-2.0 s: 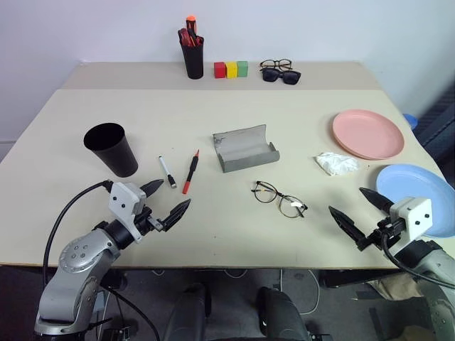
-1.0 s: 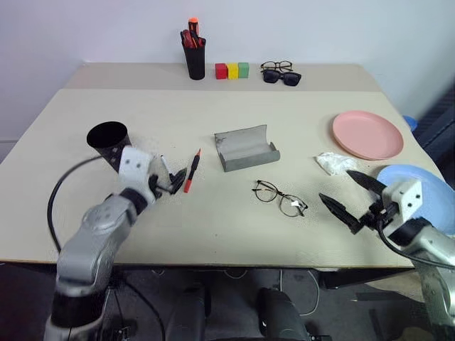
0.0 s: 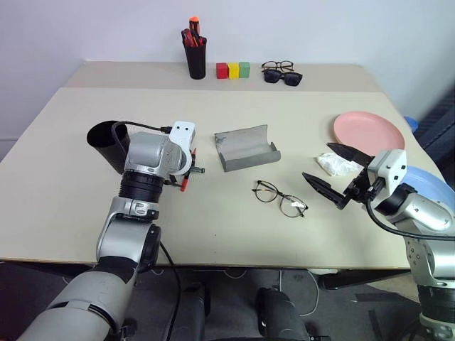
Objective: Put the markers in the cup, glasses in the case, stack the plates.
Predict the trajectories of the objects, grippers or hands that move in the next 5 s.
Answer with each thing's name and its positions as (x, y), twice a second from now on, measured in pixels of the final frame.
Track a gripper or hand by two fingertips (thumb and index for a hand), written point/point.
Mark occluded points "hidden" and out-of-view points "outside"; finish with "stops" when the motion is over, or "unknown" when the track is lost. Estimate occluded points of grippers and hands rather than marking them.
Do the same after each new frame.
red and black marker: (191, 172) (153, 140) (105, 100) (89, 92) hidden (109, 135) (109, 135) (109, 135) (109, 135) hidden hidden
white marker with black cap: (168, 172) (168, 172) (168, 172) (168, 172) (168, 172) hidden hidden hidden (176, 95) (103, 82) (100, 104)
left gripper: (173, 162)/(192, 166) (142, 133)/(155, 135) (98, 95)/(108, 96) (87, 95)/(103, 95) (108, 121)/(136, 121) (140, 151)/(167, 150) (158, 163)/(177, 163) (170, 152)/(177, 152) (173, 84)/(180, 85) (97, 70)/(105, 70) (88, 95)/(106, 96)
right gripper: (302, 172)/(326, 143) (297, 166)/(322, 138) (292, 160)/(316, 133) (290, 160)/(313, 132) (285, 162)/(306, 132) (279, 161)/(299, 131) (283, 161)/(304, 132) (285, 160)/(307, 130) (282, 155)/(303, 126) (267, 152)/(286, 122) (260, 154)/(277, 123)

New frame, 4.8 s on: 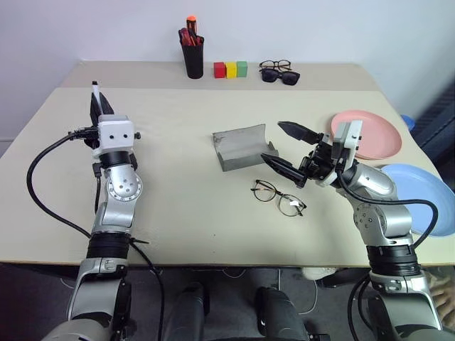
gray glasses case: (245, 148) (245, 148) (245, 148) (245, 148) (240, 147) (207, 171) (234, 185) (258, 184) (247, 178) (235, 174) (234, 172)
round thin-framed glasses: (279, 199) (279, 199) (279, 199) (279, 199) (279, 199) (279, 199) (292, 200) (300, 199) (298, 198) stops
left gripper: (92, 92)/(100, 92) (82, 101)/(115, 102) (195, 116)/(215, 128) (248, 143)/(256, 153) (248, 159)/(251, 164) (211, 185)/(214, 190) (236, 201)/(237, 206) (258, 199)/(260, 205) (247, 193)/(249, 198) (236, 185)/(239, 203) (236, 171)/(239, 200)
right gripper: (260, 154)/(277, 123) (260, 154)/(277, 123) (287, 168)/(310, 141) (312, 180)/(344, 155) (320, 179)/(356, 155) (313, 175)/(346, 152) (314, 177)/(347, 154) (325, 188)/(360, 166) (343, 229)/(375, 205) (349, 251)/(379, 227) (333, 235)/(363, 216)

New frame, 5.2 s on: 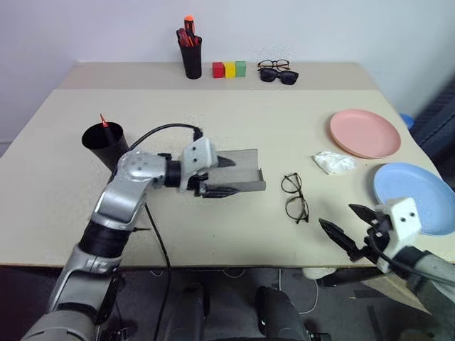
round thin-framed glasses: (296, 198) (296, 198) (296, 198) (296, 198) (294, 198) (293, 198) (292, 198) (283, 147) (226, 143) (227, 168) (228, 170)
left gripper: (237, 164)/(240, 190) (211, 180)/(215, 207) (209, 173)/(215, 199) (210, 178)/(216, 203) (206, 181)/(214, 205) (205, 181)/(214, 205) (204, 182)/(213, 206) (205, 187)/(213, 210) (203, 193)/(211, 217) (197, 192)/(207, 217) (203, 174)/(210, 190)
right gripper: (318, 218)/(348, 205) (284, 206)/(306, 193) (289, 207)/(310, 194) (286, 195)/(306, 183) (277, 194)/(282, 190) (284, 194)/(288, 191) (291, 195)/(294, 192) (286, 147)/(289, 144) (230, 143)/(233, 139) (228, 167)/(235, 157) (263, 180)/(276, 165)
human hand: outside outside outside outside (439, 286)/(438, 298) outside outside outside (424, 283)/(427, 296) (426, 285)/(428, 297) (427, 288)/(429, 300)

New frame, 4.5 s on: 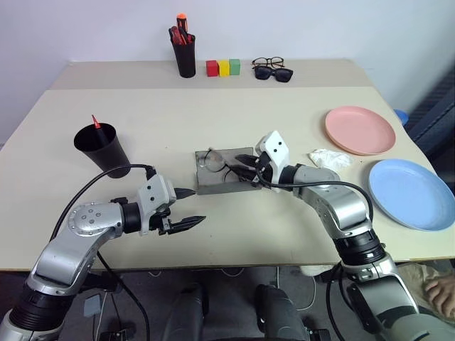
gray glasses case: (234, 172) (234, 172) (234, 172) (235, 176) (241, 194) stops
round thin-framed glasses: (227, 168) (228, 170) (228, 172) (229, 178) hidden hidden hidden hidden hidden hidden hidden
blue plate: (418, 200) (418, 200) (418, 200) (418, 200) (418, 200) (418, 199) (420, 196) (422, 182) (380, 126) (363, 129) (363, 129)
left gripper: (197, 192)/(207, 217) (203, 174)/(210, 190) (209, 155)/(213, 164) (220, 151)/(223, 156) (243, 176)/(245, 183) (285, 173)/(288, 193) (290, 166)/(297, 200) (286, 163)/(296, 196) (288, 157)/(301, 190) (275, 156)/(290, 188) (270, 155)/(286, 183)
right gripper: (228, 167)/(235, 157) (263, 180)/(276, 165) (298, 194)/(317, 172) (315, 202)/(339, 178) (331, 196)/(359, 179) (366, 204)/(394, 198) (384, 201)/(392, 198) (388, 179)/(394, 176) (353, 121)/(358, 117) (327, 148)/(351, 139) (321, 166)/(346, 159)

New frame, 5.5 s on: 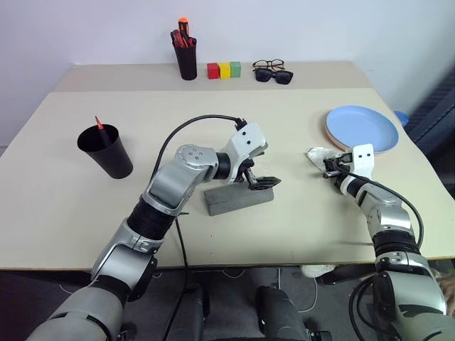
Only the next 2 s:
crumpled white tissue: (326, 158) (309, 131) (331, 125) (344, 133) (350, 136)
left gripper: (265, 153)/(282, 180) (266, 152)/(283, 179) (244, 155)/(263, 180) (216, 160)/(238, 181) (196, 166)/(220, 187)
right gripper: (326, 161)/(333, 157) (310, 129)/(315, 126) (326, 136)/(336, 129) (334, 160)/(349, 148) (345, 183)/(362, 170)
human hand: (442, 284)/(446, 300) (438, 281)/(442, 297) outside (427, 290)/(430, 301) (426, 286)/(429, 298)

